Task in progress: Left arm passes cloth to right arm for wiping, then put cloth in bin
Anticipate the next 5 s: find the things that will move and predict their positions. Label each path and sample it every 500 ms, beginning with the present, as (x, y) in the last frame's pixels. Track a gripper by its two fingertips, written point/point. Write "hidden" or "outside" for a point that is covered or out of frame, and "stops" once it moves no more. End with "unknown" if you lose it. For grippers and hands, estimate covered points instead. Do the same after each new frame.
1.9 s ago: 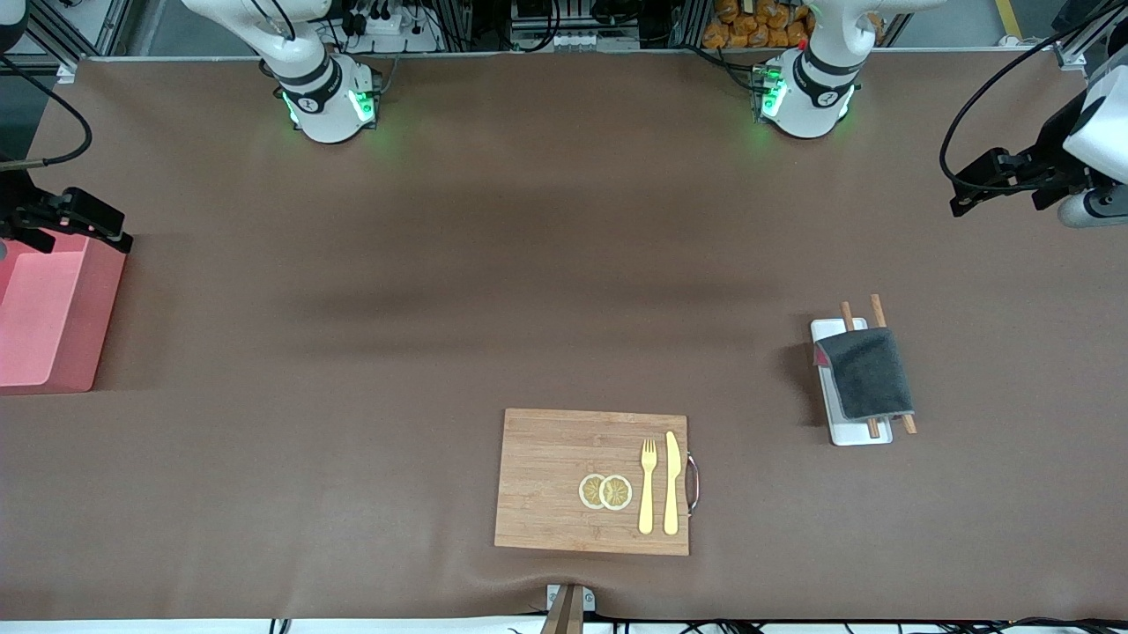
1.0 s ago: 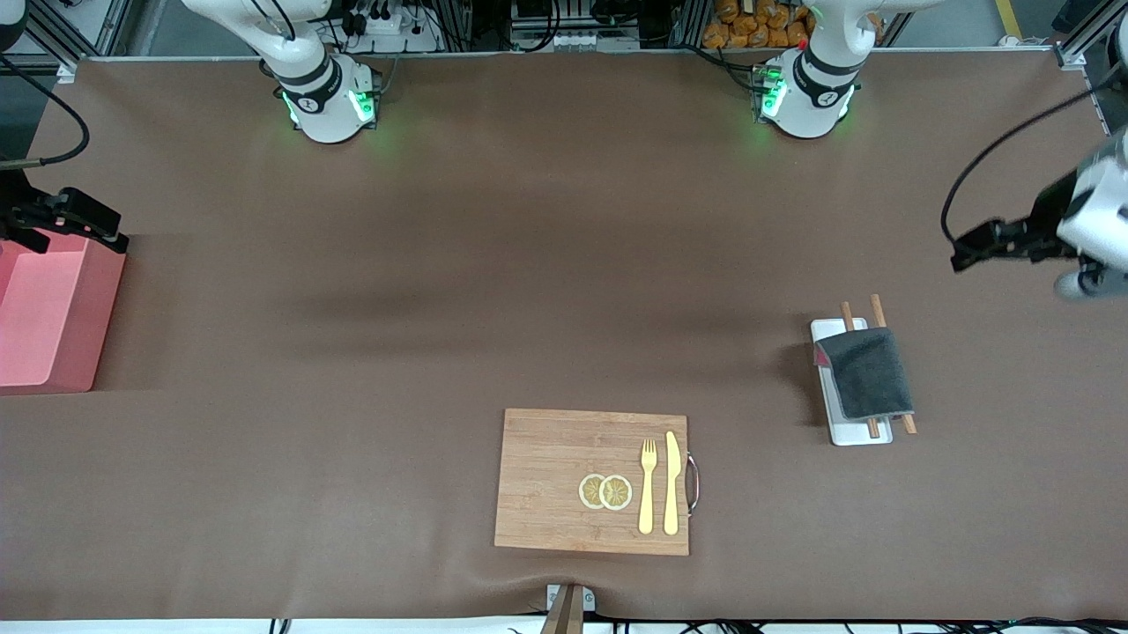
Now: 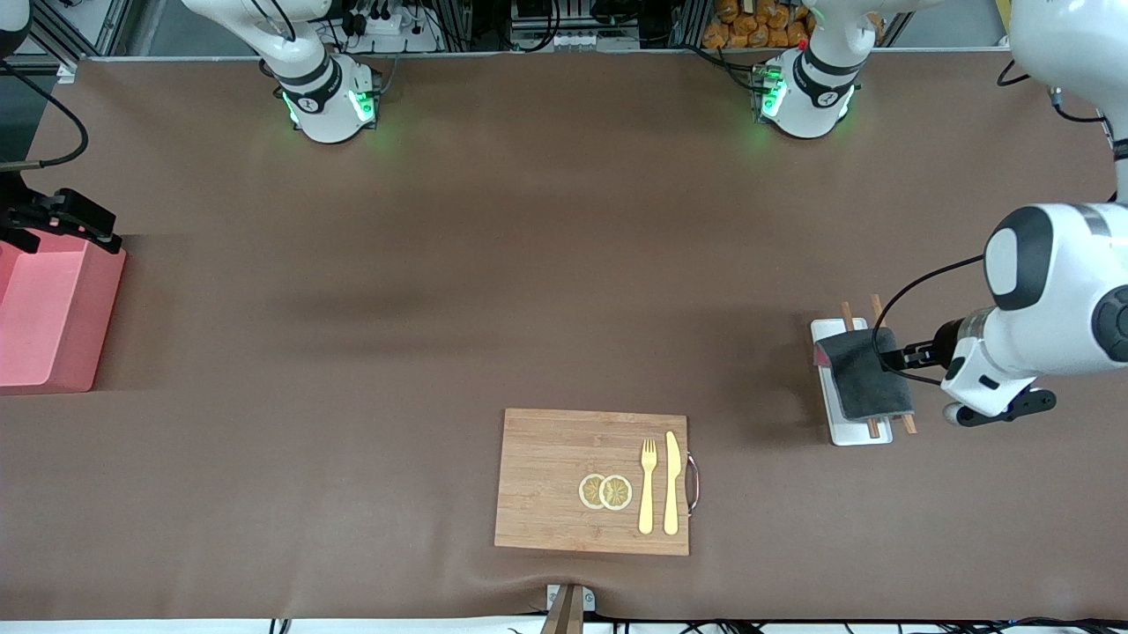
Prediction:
dark grey cloth: (865, 372) (865, 372) (865, 372) (865, 372) (865, 372) (866, 372) (867, 371) (863, 370) (859, 368) (803, 367) (686, 332)
robot's left gripper: (886, 362)/(936, 350) (881, 370)/(917, 361) (878, 372)/(906, 364) (880, 371)/(902, 366) (885, 371)/(900, 367) (891, 370)/(899, 368) (894, 370)/(896, 369) (891, 371)/(893, 370) (873, 364)/(876, 364) (820, 356)/(822, 356) (698, 316)/(700, 315)
robot's right gripper: (39, 247)/(115, 247) (41, 250)/(116, 251) (37, 248)/(113, 249) (40, 244)/(115, 245) (40, 244)/(114, 245) (40, 243)/(115, 244) (41, 242)/(115, 243) (46, 238)/(119, 239) (59, 231)/(129, 235) (118, 213)/(179, 228) (203, 189)/(253, 220)

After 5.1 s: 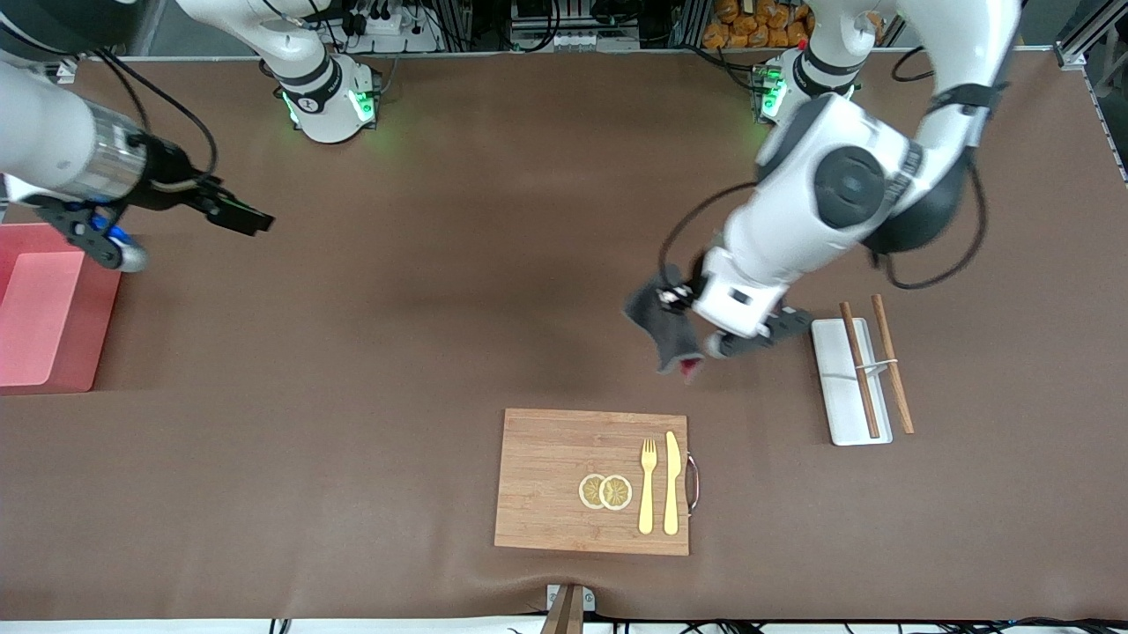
dark grey cloth: (666, 326) (580, 293) (504, 272) (466, 273) (473, 266) (466, 287) (450, 320) (404, 353) (340, 384) (223, 382) (155, 386)
robot's left gripper: (676, 307)/(678, 306) (562, 268)/(564, 268) (485, 247)/(487, 246) (450, 264)/(451, 262) (449, 266)/(451, 264) (450, 266)/(451, 264) (505, 285)/(536, 257) (655, 279)/(713, 254) (786, 294)/(851, 278) (831, 295)/(901, 284) (873, 284)/(946, 272)
robot's right gripper: (221, 187)/(269, 221) (326, 189)/(359, 238) (413, 227)/(437, 280) (434, 229)/(458, 282) (452, 245)/(459, 260) (449, 257)/(451, 261) (430, 309)/(433, 311) (400, 356)/(402, 358) (311, 383)/(315, 384) (194, 382)/(197, 382) (120, 388)/(124, 387)

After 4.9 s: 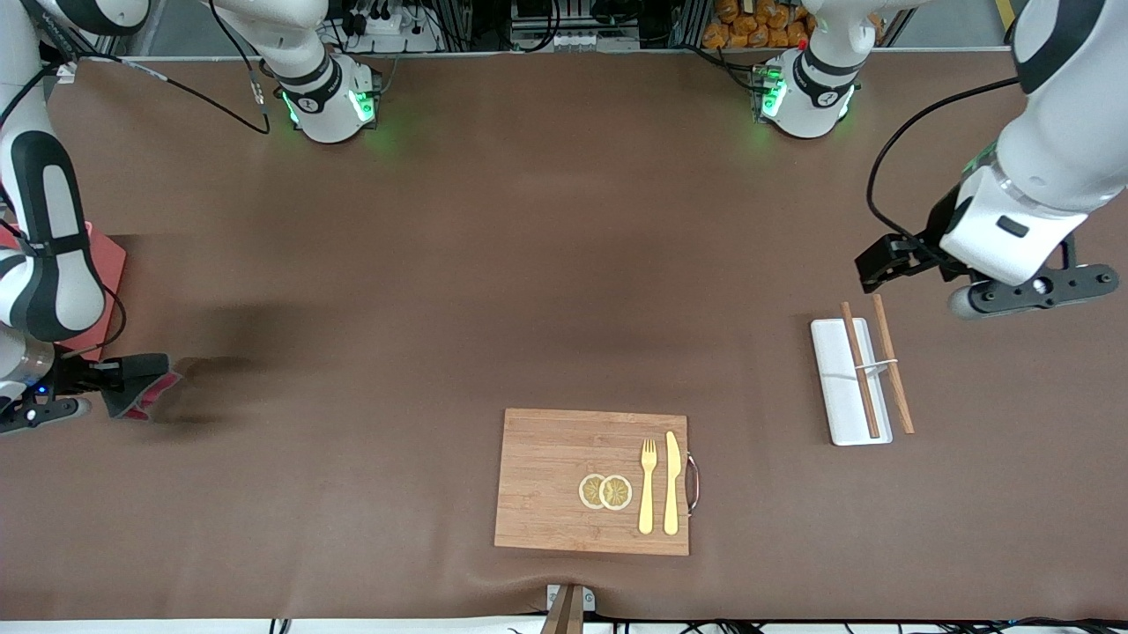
dark grey cloth: (139, 384) (252, 393) (360, 383) (285, 372) (209, 361) (139, 352) (73, 344) (7, 337) (20, 341) stops
robot's left gripper: (867, 286)/(939, 275) (922, 263)/(997, 251) (936, 240)/(1007, 227) (954, 234)/(1023, 220) (950, 234)/(1020, 219) (961, 226)/(1034, 212) stops
robot's right gripper: (114, 387)/(117, 386) (228, 396)/(231, 396) (351, 382)/(354, 382) (388, 356)/(392, 356) (245, 358)/(249, 358) (73, 348)/(78, 346) outside outside outside outside outside/(63, 353)

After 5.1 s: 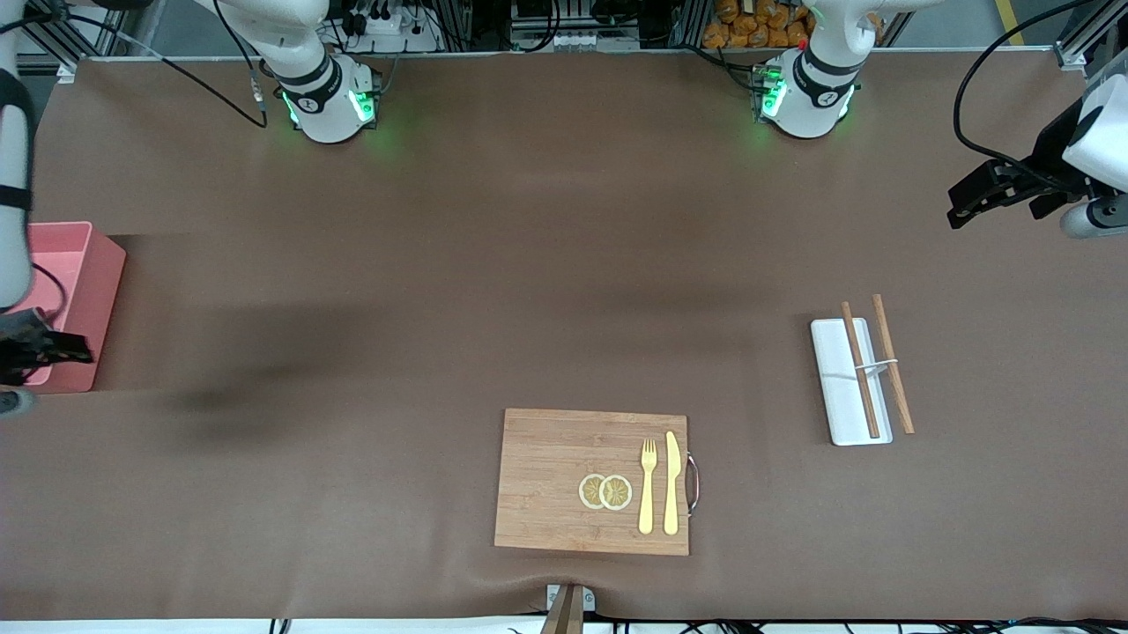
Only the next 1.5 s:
robot's right gripper: (19, 378)/(83, 357) (168, 366)/(226, 365) (163, 308)/(224, 318) (77, 263)/(138, 272)

